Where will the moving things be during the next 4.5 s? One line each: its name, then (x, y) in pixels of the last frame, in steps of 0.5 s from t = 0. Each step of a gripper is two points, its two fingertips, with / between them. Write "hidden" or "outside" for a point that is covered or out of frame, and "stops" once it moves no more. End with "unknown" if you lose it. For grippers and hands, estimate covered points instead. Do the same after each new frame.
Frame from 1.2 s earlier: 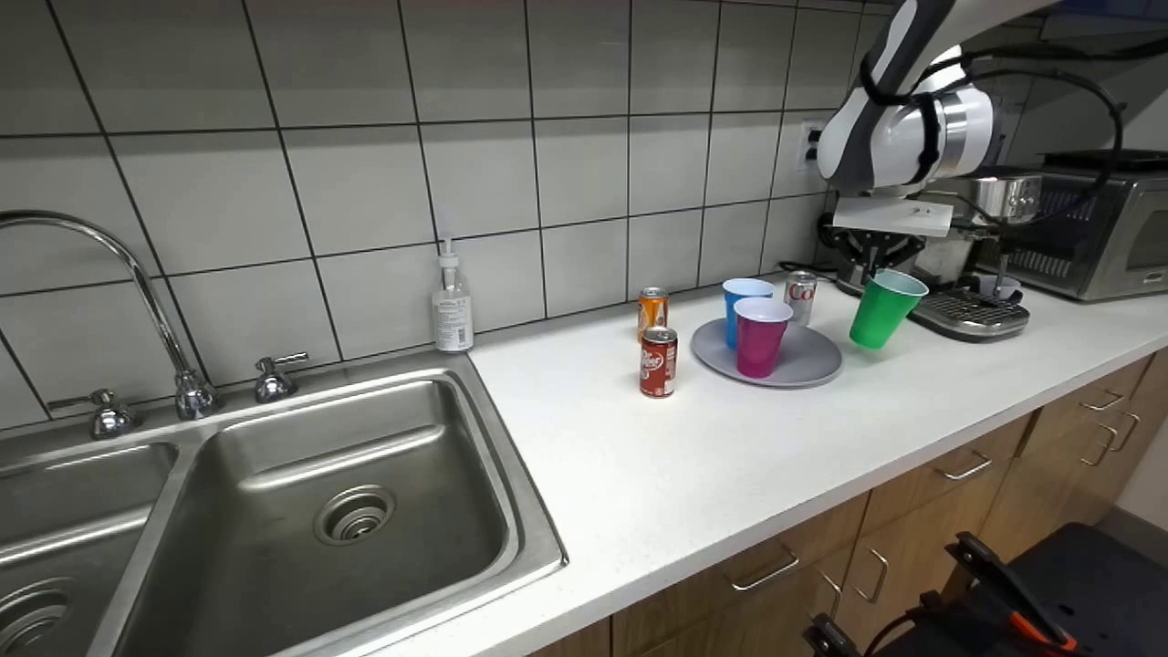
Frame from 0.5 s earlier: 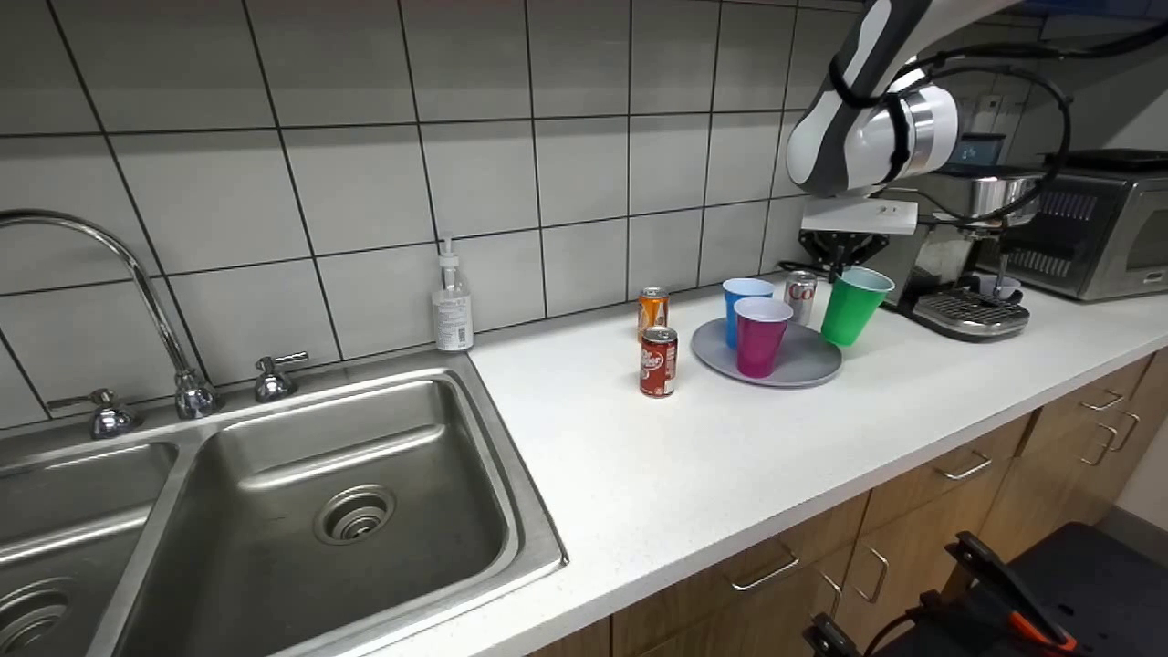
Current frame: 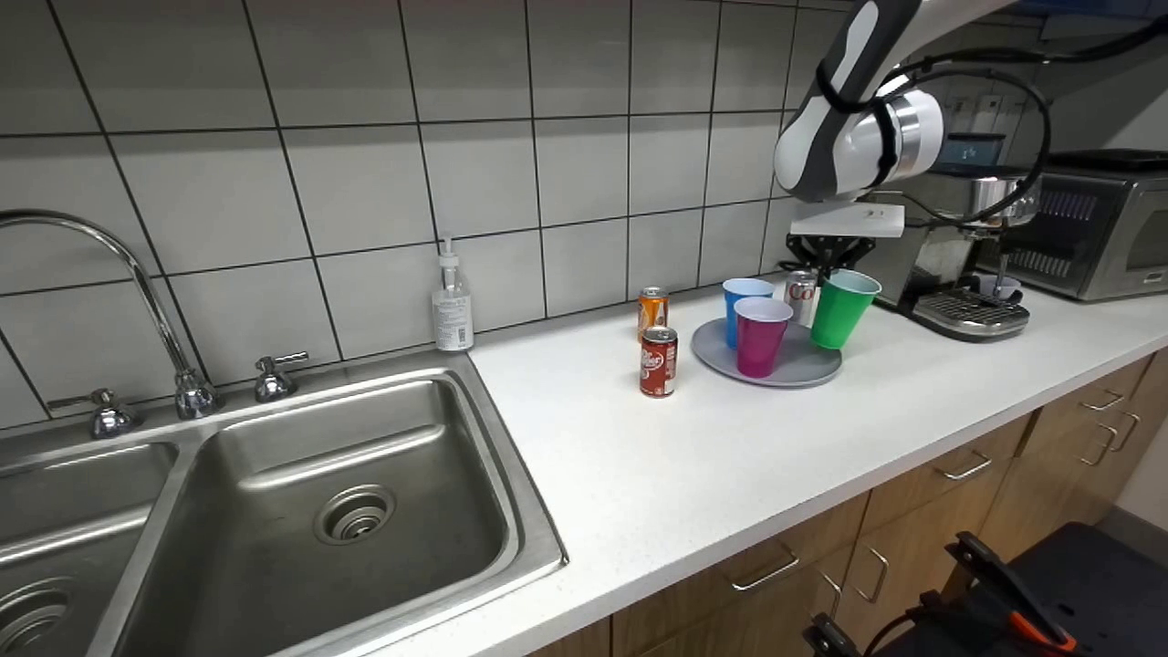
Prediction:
green plastic cup: (841, 308) (838, 317) (834, 325) (832, 329) (823, 330) stops
gripper: (824, 284)/(821, 284) (819, 291)/(816, 291) (815, 300)/(812, 300) (813, 305)/(809, 305) (825, 305)/(797, 305) (837, 294)/(783, 296) (834, 283)/(780, 283) (819, 273)/(764, 273) (808, 276)/(753, 277) (801, 281)/(744, 283)

